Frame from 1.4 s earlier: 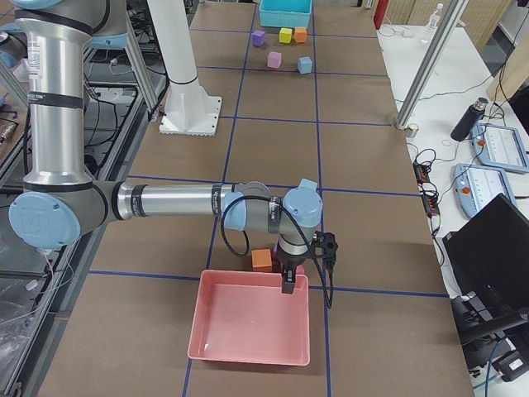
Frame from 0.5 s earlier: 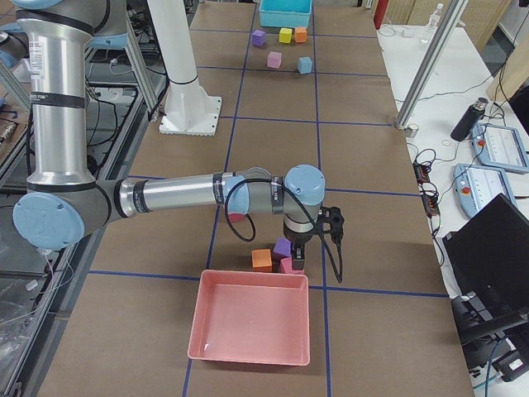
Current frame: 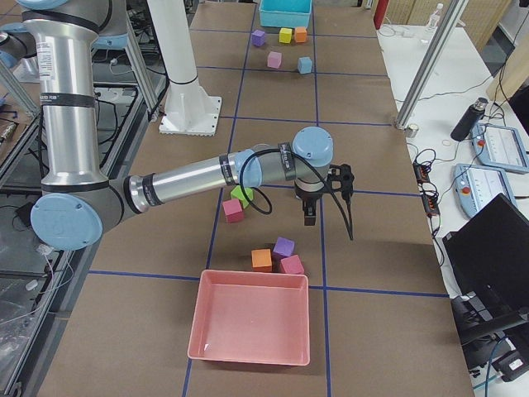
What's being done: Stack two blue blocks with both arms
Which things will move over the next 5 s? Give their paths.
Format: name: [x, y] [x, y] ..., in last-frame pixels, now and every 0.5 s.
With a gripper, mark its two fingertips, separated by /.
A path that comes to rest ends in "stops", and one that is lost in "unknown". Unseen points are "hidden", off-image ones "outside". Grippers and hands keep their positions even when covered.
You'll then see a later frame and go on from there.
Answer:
light blue block: hidden hidden hidden [306, 189] [307, 186] [308, 183] [305, 162] [298, 132] [288, 119] [285, 114] [283, 113]
robot's right gripper: [307, 194]/[309, 221] [323, 168]/[325, 190] [316, 164]/[314, 182] [313, 177]/[310, 194] [308, 183]/[305, 200] [305, 185]/[304, 196] [310, 157]/[310, 168] [295, 130]/[296, 140] [284, 116]/[285, 124] [281, 111]/[281, 118] [281, 113]/[281, 120]

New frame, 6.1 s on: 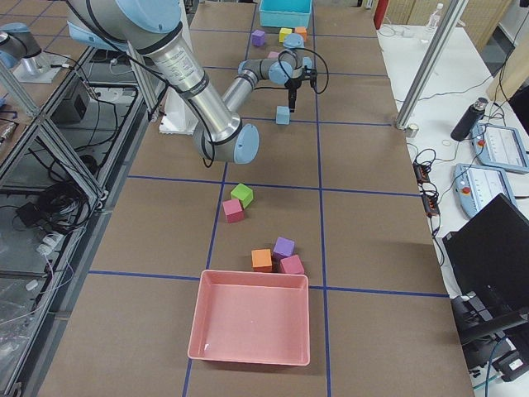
robot's left gripper: outside outside [307, 6]/[307, 12] [300, 24]/[303, 30] [297, 45]/[301, 54] [300, 57]/[304, 66] [300, 58]/[303, 67] [301, 61]/[303, 70] [302, 64]/[303, 71] [304, 64]/[305, 69] [307, 70]/[308, 75]
robot's right gripper: [293, 99]/[292, 112] [320, 105]/[320, 121] [336, 152]/[342, 170] [327, 217]/[338, 241] [313, 239]/[323, 265] [313, 239]/[323, 265] [313, 239]/[322, 265] [313, 239]/[322, 265] [313, 239]/[322, 265] [312, 241]/[321, 267] [306, 249]/[313, 276]

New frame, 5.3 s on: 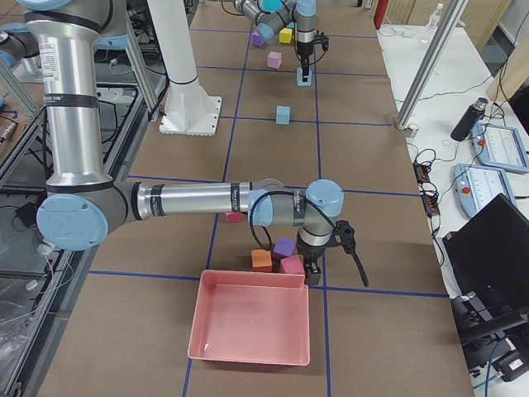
light blue block: [304, 77] [297, 86] [289, 96] [283, 103] stops
robot's left gripper: [302, 78]/[302, 83] [290, 90]/[290, 96] [284, 101]/[283, 108] [283, 102]/[282, 109] [284, 102]/[282, 109] [283, 103]/[282, 110] [283, 103]/[282, 110] [282, 103]/[281, 110] [282, 104]/[281, 111] [281, 104]/[280, 111] [282, 99]/[280, 110]
robot's right gripper: [301, 254]/[307, 282] [295, 258]/[301, 286] [292, 260]/[297, 288] stops

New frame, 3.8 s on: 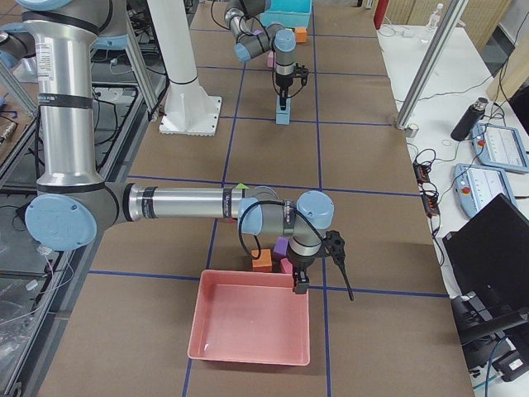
robot's left gripper: [282, 103]/[281, 110] [282, 104]/[280, 111] [281, 103]/[279, 112] [285, 88]/[284, 99] [293, 58]/[291, 68] [306, 22]/[301, 31] outside/[300, 3] outside outside stops
robot's right gripper: [292, 261]/[296, 289] [292, 261]/[296, 289] [292, 261]/[297, 289] [292, 260]/[297, 288] [291, 260]/[296, 288] [287, 267]/[290, 296] [285, 271]/[287, 301] stops

